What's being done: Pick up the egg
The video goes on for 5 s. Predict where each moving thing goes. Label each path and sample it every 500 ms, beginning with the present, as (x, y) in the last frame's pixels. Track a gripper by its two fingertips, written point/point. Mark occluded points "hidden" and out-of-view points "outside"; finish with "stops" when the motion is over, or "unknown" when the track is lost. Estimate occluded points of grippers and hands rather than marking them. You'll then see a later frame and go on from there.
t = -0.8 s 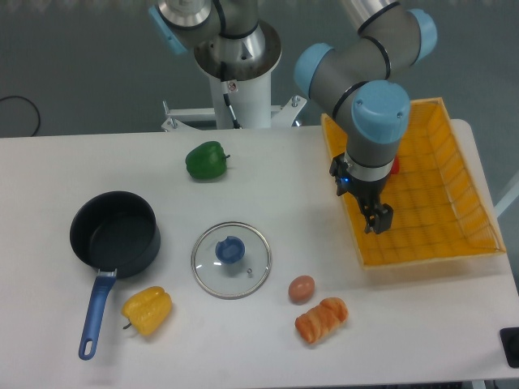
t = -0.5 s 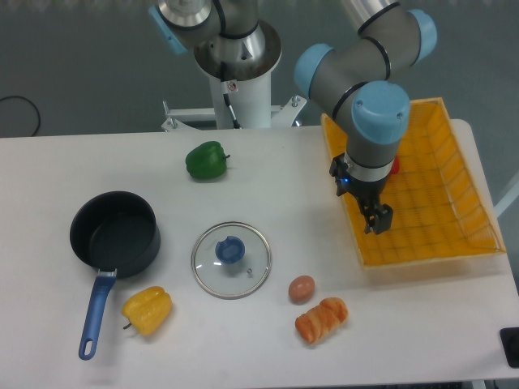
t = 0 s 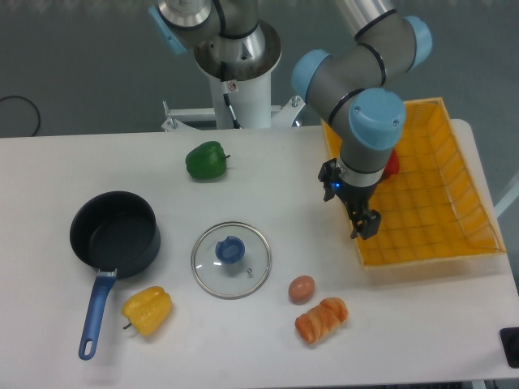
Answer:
gripper: (354, 235)/(329, 200) (343, 246)/(315, 213) (330, 269)/(304, 236) (315, 281)/(290, 248) (310, 287)/(284, 255) (314, 294)/(287, 261) (315, 297)/(288, 265) (316, 304)/(290, 271) (313, 302)/(290, 274) (310, 299)/(293, 279) (307, 295)/(296, 282)

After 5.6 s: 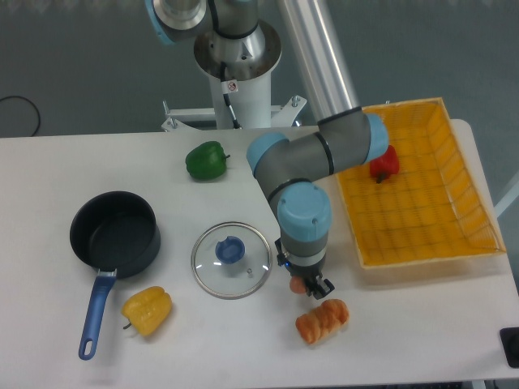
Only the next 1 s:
brown egg: (302, 282) (312, 260) (328, 228)
gripper: (309, 290)/(297, 276) (318, 274)/(306, 261) (336, 234)/(325, 219)

